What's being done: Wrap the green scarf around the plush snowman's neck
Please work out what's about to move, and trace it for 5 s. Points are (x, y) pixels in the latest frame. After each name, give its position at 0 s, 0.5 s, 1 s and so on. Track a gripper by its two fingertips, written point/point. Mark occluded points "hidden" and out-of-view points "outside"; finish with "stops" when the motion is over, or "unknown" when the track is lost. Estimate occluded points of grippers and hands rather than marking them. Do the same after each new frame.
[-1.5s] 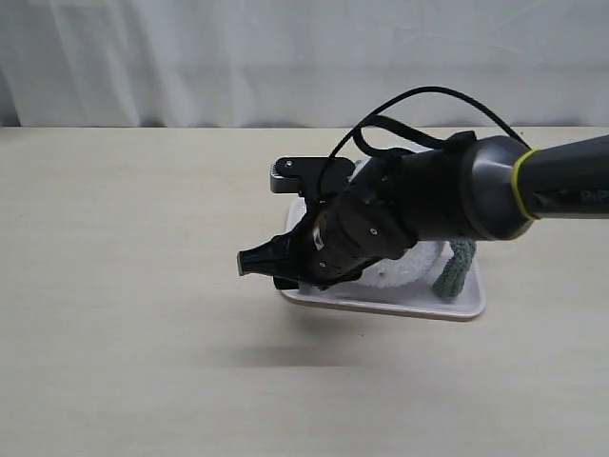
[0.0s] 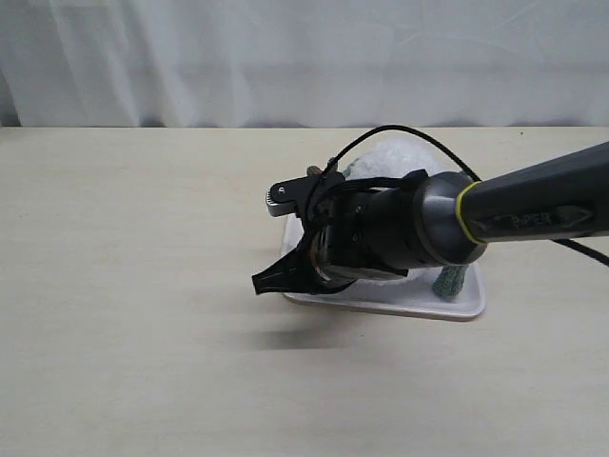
green scarf: (396, 244) (396, 246) (397, 249) (398, 251) (399, 255) (400, 255) (400, 255) (400, 255) (400, 254) (402, 253) (405, 259)
robot's right gripper: (313, 272)/(317, 271) (390, 303)/(394, 301) (415, 318)/(418, 315) (433, 311)/(436, 309) (443, 346)/(480, 309) (463, 302)/(513, 281) (443, 277)/(487, 272) (434, 284)/(476, 274) (448, 287)/(472, 280) (465, 279)/(469, 278) (476, 311)/(480, 310)

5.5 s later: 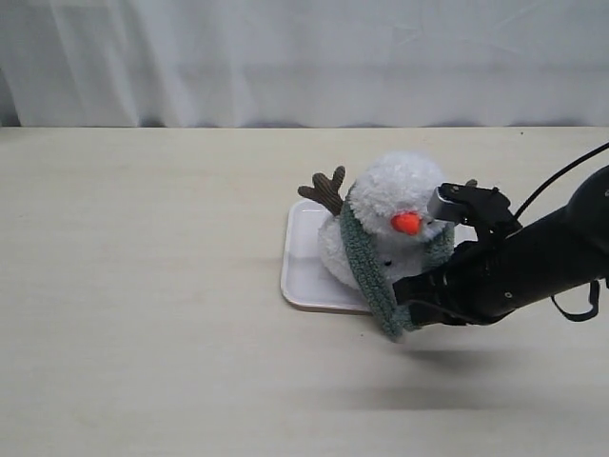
robot's right gripper: (413, 315)/(417, 315) (400, 331)/(403, 330) (363, 371)/(400, 369) (367, 373)/(373, 372) (475, 246)/(478, 245) (476, 264)/(479, 264) (452, 268)/(455, 269) (439, 289)/(442, 289) (467, 247)/(471, 247) outside outside

